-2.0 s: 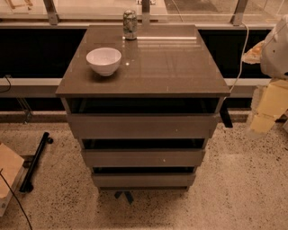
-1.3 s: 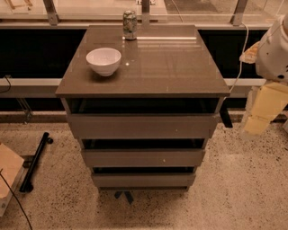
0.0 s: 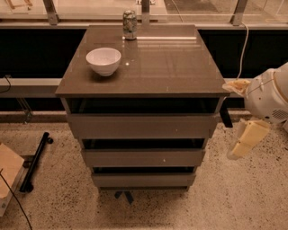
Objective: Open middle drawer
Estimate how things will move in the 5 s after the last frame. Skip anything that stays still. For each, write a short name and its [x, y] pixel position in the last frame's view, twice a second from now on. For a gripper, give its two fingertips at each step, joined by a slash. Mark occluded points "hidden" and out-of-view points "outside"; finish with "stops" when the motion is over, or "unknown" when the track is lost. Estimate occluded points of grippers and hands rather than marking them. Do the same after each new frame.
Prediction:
robot gripper with yellow fingers: [223, 86]/[231, 157] [221, 92]/[225, 160] [214, 105]/[216, 168] [211, 114]/[213, 174] [209, 119]/[208, 176] [202, 126]/[198, 179] [197, 136]/[189, 185] [194, 140]/[185, 186] [192, 143]/[180, 187] [190, 145]/[177, 187] [190, 144]/[176, 183]

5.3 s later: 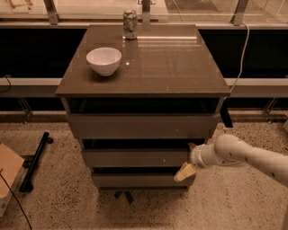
grey-brown drawer: [143, 154] [143, 154] [143, 154] [143, 154] [142, 155] [142, 156] [142, 156] [143, 158] [143, 160] [143, 163] [143, 166]
robot gripper with yellow fingers: [189, 143]/[176, 180] [189, 142]/[176, 175] [189, 142]/[175, 172] [187, 143]/[175, 167] [184, 146]/[177, 162] [183, 148]/[177, 161] [183, 147]/[174, 169] [182, 151]/[175, 167] [181, 156]/[177, 170] [181, 162]/[177, 175] [180, 167]/[178, 180]

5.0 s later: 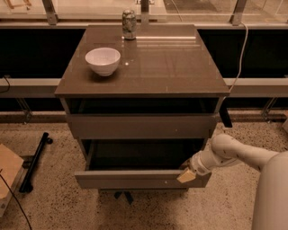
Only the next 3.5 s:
grey-brown drawer: [143, 166] [143, 166] [143, 171] [143, 171] [143, 172] [143, 177] [143, 180] [143, 182]
robot gripper with yellow fingers: [180, 167]/[178, 180] [182, 165]/[178, 184] [187, 165]/[180, 200] [186, 168]/[182, 203] [185, 174]/[184, 211] [185, 184]/[184, 221] [184, 190]/[185, 227] [184, 193]/[184, 228]

